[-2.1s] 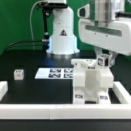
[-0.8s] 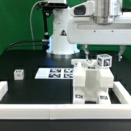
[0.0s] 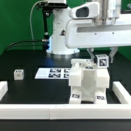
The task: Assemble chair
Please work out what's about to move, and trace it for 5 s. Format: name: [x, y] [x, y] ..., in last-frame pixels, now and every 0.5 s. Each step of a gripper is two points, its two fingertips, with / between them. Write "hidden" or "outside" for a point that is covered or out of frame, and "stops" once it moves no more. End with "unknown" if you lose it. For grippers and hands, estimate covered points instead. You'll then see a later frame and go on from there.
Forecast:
white cube nut with tags: [102, 61] [103, 61] [104, 61] [104, 62] [104, 62] [105, 62] [106, 62] [108, 62] stops
white toy chair: [89, 82] [90, 82] [91, 82] [92, 82] [92, 82] [92, 82] [95, 83] [96, 83] stops
gripper: [97, 63]/[107, 62] [98, 62]/[107, 63] [101, 62]/[106, 65] [97, 62]/[115, 66] [94, 63]/[117, 63] [100, 63]/[110, 63] [101, 62]/[109, 64] [104, 62]/[109, 65] [101, 62]/[123, 64] [98, 64]/[122, 63] [103, 64]/[116, 63]

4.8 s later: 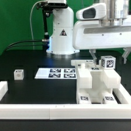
white cube nut with tags: [108, 62] [110, 62] [111, 63] [113, 63] [113, 63] [113, 63] [114, 63] [114, 62] [114, 63] stops
white toy chair: [96, 83] [98, 83] [100, 83] [101, 84] [101, 84] [101, 84] [103, 84] stops
gripper: [98, 64]/[121, 63] [107, 63]/[117, 64] [110, 63]/[116, 65] [108, 63]/[120, 66] [103, 65]/[127, 66] [104, 65]/[123, 64] [110, 64]/[120, 65] [111, 64]/[118, 66] [114, 64]/[117, 66] [108, 64]/[122, 67] [103, 64]/[125, 66]

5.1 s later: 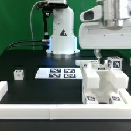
white cube nut with tags: [115, 63] [115, 63] [116, 62] [117, 63] [118, 62] [117, 63] stops
white toy chair: [103, 84] [103, 84] [105, 83] [105, 82] [105, 82] [104, 82] stops
gripper: [104, 64]/[128, 65] [108, 64]/[126, 64] [113, 63]/[122, 64] [116, 62]/[119, 64] [118, 62]/[119, 65] [117, 62]/[119, 67] [109, 49]/[113, 52] [108, 49]/[112, 52] [98, 50]/[103, 52] [87, 48]/[93, 49] [63, 53]/[77, 53]

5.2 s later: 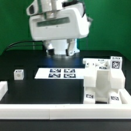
white cube nut with tags: [19, 75] [19, 75] [19, 75] [19, 75] [19, 75] [19, 75] [19, 75] [21, 73] [30, 71] [43, 72] [43, 73]
gripper: [49, 57]/[65, 57] [43, 59]/[62, 58] [23, 61]/[43, 59] [20, 63]/[39, 61] [15, 65]/[32, 64] [7, 71]/[25, 71] [11, 73]/[25, 73] [18, 72]/[26, 72] [20, 69]/[27, 69] [39, 72]/[45, 70] [41, 74]/[43, 71]

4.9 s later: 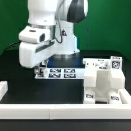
white cube nut with tags: [43, 73] [42, 75] [39, 76] stops
gripper: [38, 73]/[42, 70] [39, 76]/[40, 73] [38, 76]/[34, 72] [40, 78]/[33, 72] [35, 75]/[33, 66] [32, 75]/[39, 66] [27, 72]/[44, 68] [28, 73]/[47, 72] [26, 70]/[42, 73] [29, 69]/[43, 73] [27, 68]/[40, 72]

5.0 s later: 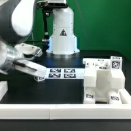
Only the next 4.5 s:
white cube nut with tags: [39, 76] [39, 76] hidden hidden [52, 56] [66, 49] [80, 46] [93, 47] [95, 54] [94, 55]
gripper: [27, 68]/[40, 72] [32, 72]/[43, 78] [35, 73]/[40, 76] [41, 60]/[47, 61] [43, 59]/[50, 60] [64, 45]/[73, 45] [75, 44]/[86, 44] [88, 45]/[98, 45] [92, 53]/[102, 53] [88, 53]/[98, 53]

